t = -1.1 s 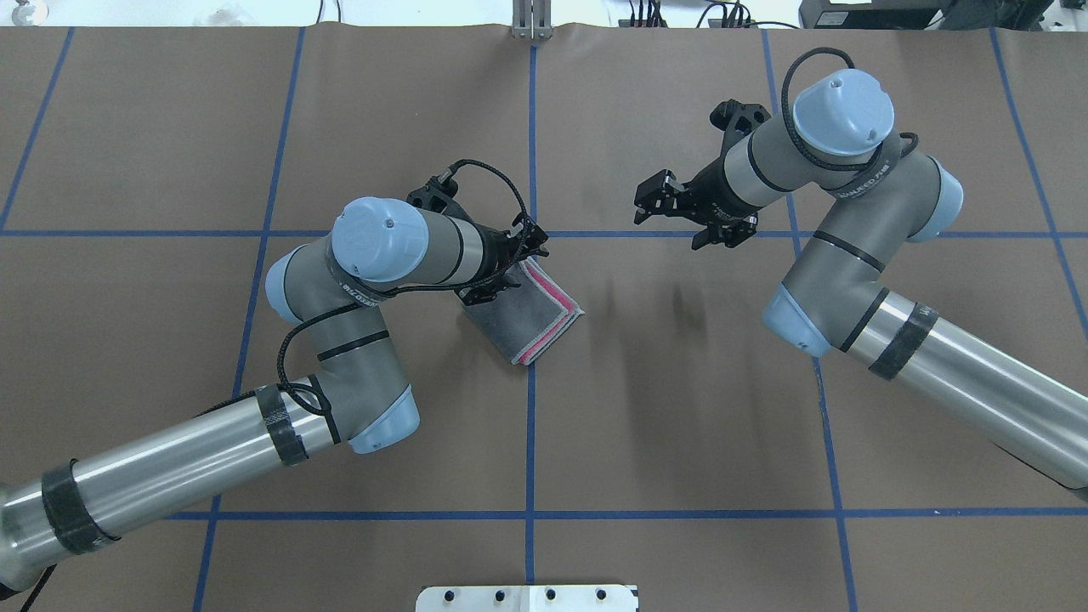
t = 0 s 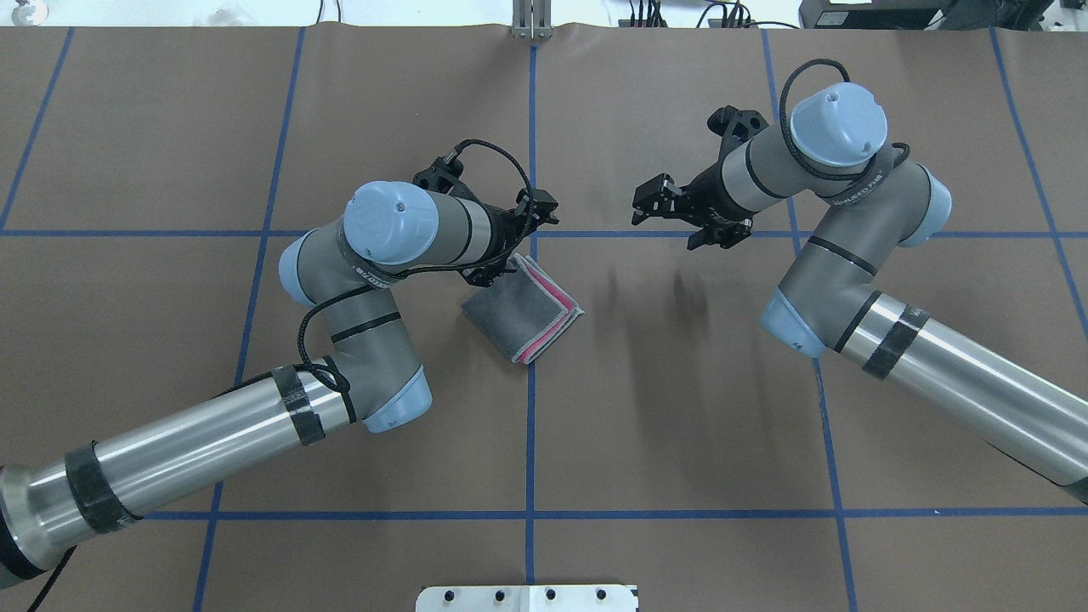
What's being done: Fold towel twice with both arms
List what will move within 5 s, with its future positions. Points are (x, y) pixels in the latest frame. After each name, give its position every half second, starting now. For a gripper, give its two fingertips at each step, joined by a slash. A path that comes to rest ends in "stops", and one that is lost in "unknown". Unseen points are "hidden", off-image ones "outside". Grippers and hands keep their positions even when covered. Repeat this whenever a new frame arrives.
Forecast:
robot's left gripper: (515, 266)/(553, 221) (510, 250)/(548, 205) (502, 274)/(541, 229) (476, 300)/(516, 257) (476, 308)/(517, 266) (471, 287)/(512, 244) (393, 214)/(438, 177) (228, 171)/(280, 155) (49, 117)/(114, 123) outside/(35, 129) outside
robot's right gripper: (637, 222)/(688, 244) (640, 199)/(691, 224) (658, 173)/(709, 200) (665, 164)/(716, 192) (672, 156)/(722, 185) (690, 139)/(740, 170) (754, 104)/(804, 134) (809, 112)/(867, 122) (915, 110)/(979, 102) (1007, 99)/(1074, 92) (1063, 139)/outside

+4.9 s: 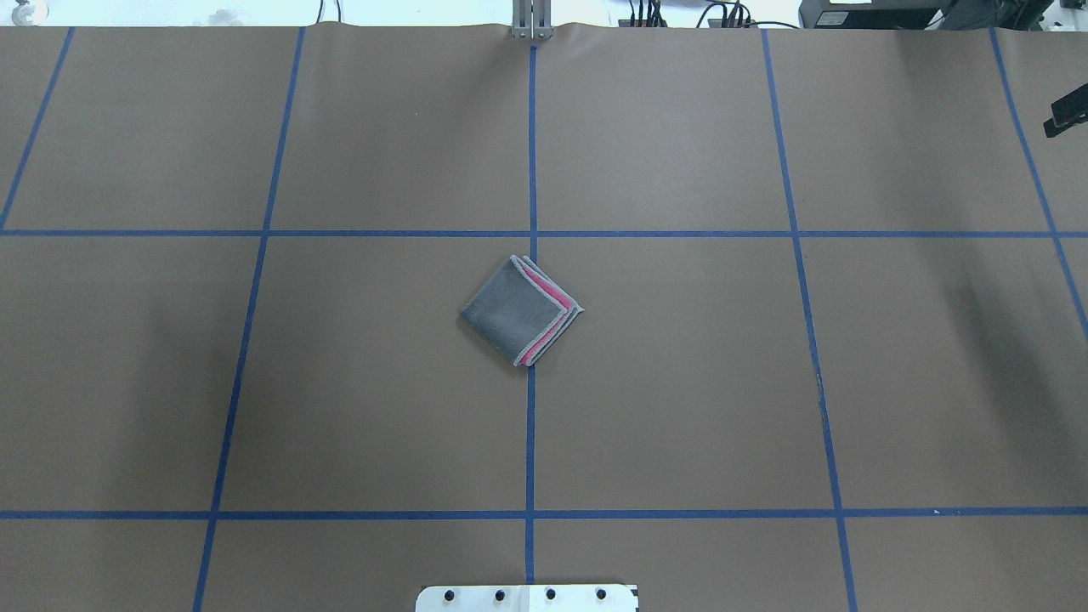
robot's right gripper: (1051, 131)/outside outside outside outside outside outside outside outside outside stops

